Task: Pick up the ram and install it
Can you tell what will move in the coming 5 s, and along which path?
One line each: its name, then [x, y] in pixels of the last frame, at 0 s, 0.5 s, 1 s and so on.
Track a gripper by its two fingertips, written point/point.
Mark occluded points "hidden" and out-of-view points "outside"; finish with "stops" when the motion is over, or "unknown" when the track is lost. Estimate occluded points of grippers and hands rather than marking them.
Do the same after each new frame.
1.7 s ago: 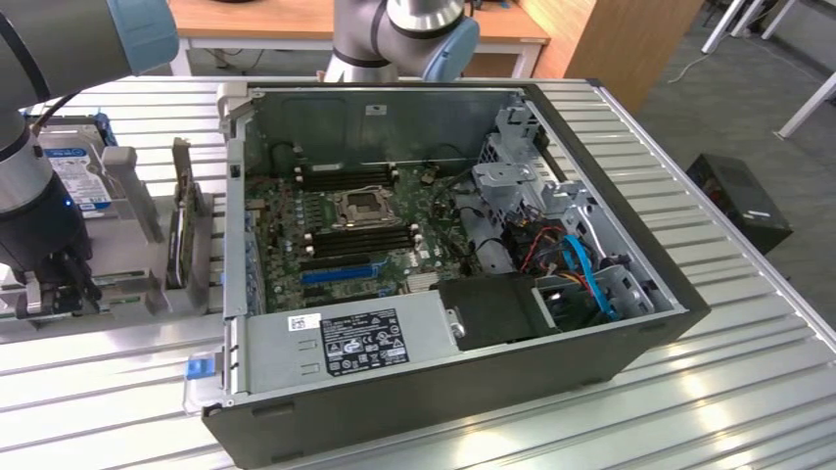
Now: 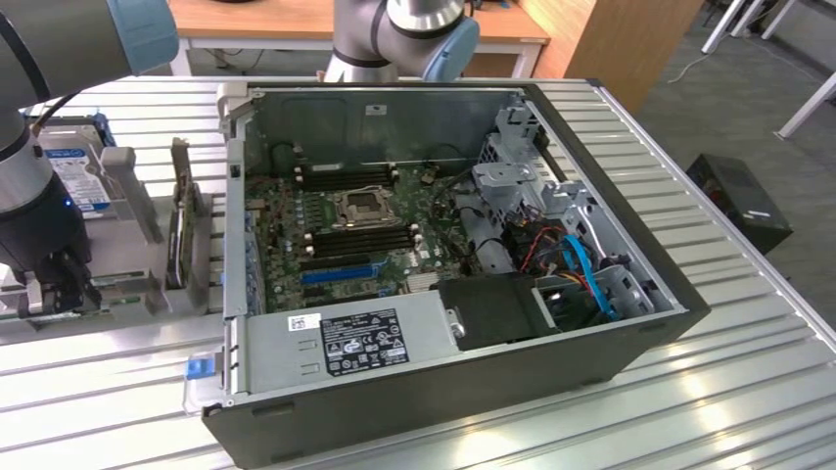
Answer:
green RAM stick: [69, 308] [69, 308] [69, 308] [69, 308] [68, 307] [65, 305] [62, 302] [58, 298] [54, 294] [48, 289] [42, 282]
black robot gripper: [85, 307]/[89, 302] [85, 307]/[89, 302] [85, 306]/[88, 301] [84, 306]/[88, 300] [82, 304]/[86, 299] [80, 302]/[84, 297] [78, 299]/[82, 294] [74, 295]/[78, 290] [71, 290]/[75, 285] [65, 285]/[69, 279] [59, 277]/[63, 272]

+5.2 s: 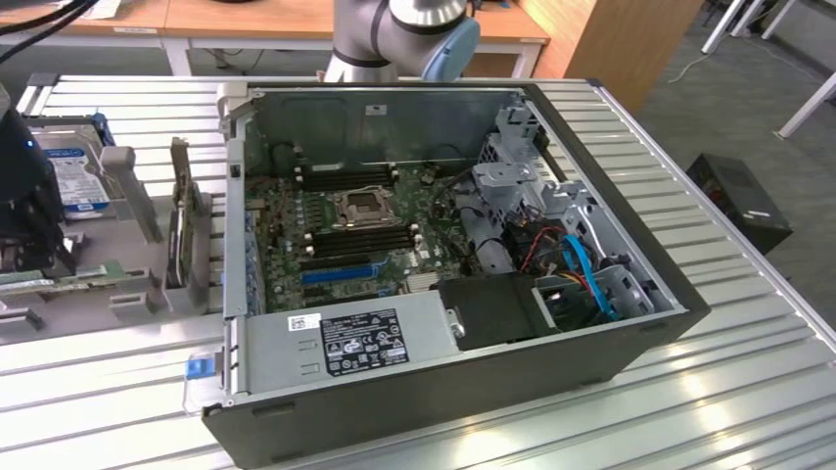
green RAM stick: [39, 279] [33, 270] [26, 262] [20, 253] [13, 246] [7, 237] [1, 228] [1, 218] [0, 208] [0, 197] [0, 188]
black robot gripper: [56, 274]/[60, 269] [50, 265]/[54, 260] [43, 256]/[47, 251] [37, 248]/[40, 243] [30, 240]/[34, 235] [23, 231]/[27, 226] [16, 221]/[20, 216] [9, 211]/[13, 206] [3, 201]/[7, 196] [0, 190]/[2, 185] [0, 180]/[0, 175]

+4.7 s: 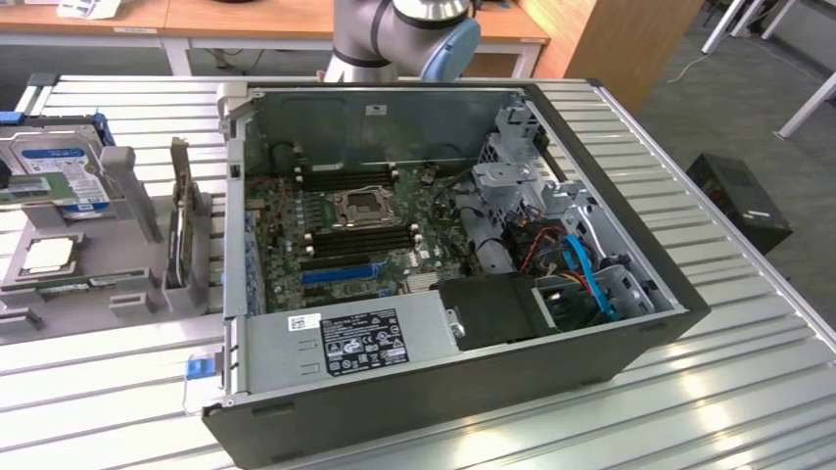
green RAM stick: [0, 193] [0, 184] [0, 176] [0, 176] [0, 176] [0, 176] [0, 175] [10, 174] [20, 173] [30, 172] [41, 171]
black robot gripper: [0, 185]/[0, 180] [0, 177]/[0, 171] [0, 168]/[0, 163] [0, 168]/[0, 163] [0, 168]/[0, 163] [0, 168]/[1, 163] [0, 168]/[3, 163] [16, 168]/[19, 163] [32, 167]/[35, 162] [47, 166]/[51, 161] [64, 166]/[68, 160]

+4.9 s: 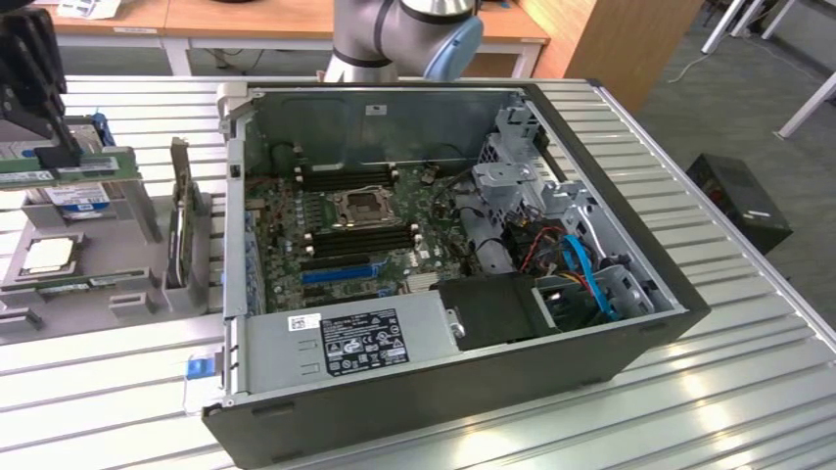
green RAM stick: [38, 171] [55, 170] [72, 169] [89, 169] [107, 168] [126, 167] [148, 166] [169, 165] [189, 164] [210, 163] [229, 162]
black robot gripper: [60, 166]/[64, 161] [79, 165]/[83, 160] [98, 164]/[102, 159] [116, 163]/[120, 158] [135, 162]/[139, 157] [155, 162]/[159, 156] [177, 161]/[180, 156] [198, 160]/[200, 155] [217, 159]/[220, 153] [237, 158]/[240, 152] [257, 157]/[259, 151]

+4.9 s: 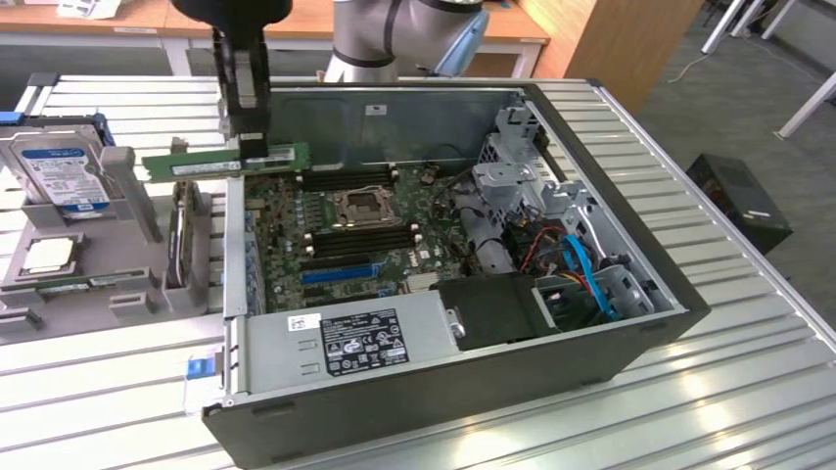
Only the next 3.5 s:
green RAM stick: [226, 162] [243, 161] [259, 161] [276, 160] [294, 160] [310, 159] [321, 158] [325, 158]
black robot gripper: [253, 157]/[256, 151] [270, 156]/[273, 151] [288, 156]/[289, 150] [305, 155]/[306, 150] [323, 154]/[325, 149] [338, 154]/[339, 148] [350, 153]/[350, 148] [355, 153]/[355, 148]

